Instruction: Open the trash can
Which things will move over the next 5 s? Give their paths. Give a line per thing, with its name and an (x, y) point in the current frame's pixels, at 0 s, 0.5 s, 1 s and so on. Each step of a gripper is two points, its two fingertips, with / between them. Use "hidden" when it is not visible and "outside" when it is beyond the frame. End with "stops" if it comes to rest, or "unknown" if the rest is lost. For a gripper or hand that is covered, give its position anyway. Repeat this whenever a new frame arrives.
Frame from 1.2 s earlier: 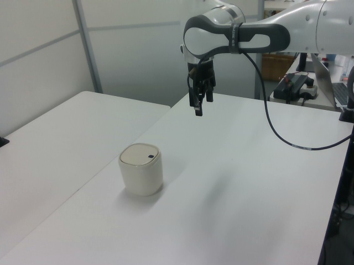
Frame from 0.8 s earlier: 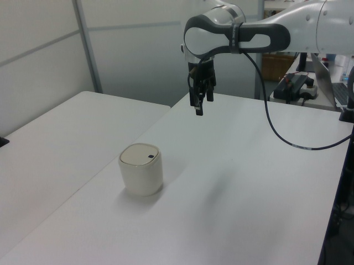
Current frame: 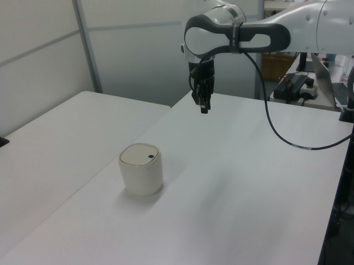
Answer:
gripper: (208, 109)/(205, 113) (205, 113)/(205, 113) (173, 120)/(173, 120) (142, 139)/(142, 139) (146, 152)/(146, 152) (148, 145)/(148, 145) (176, 107)/(172, 110) (207, 89)/(198, 99) (208, 90)/(198, 102) (208, 95)/(198, 108) (208, 97)/(198, 110)

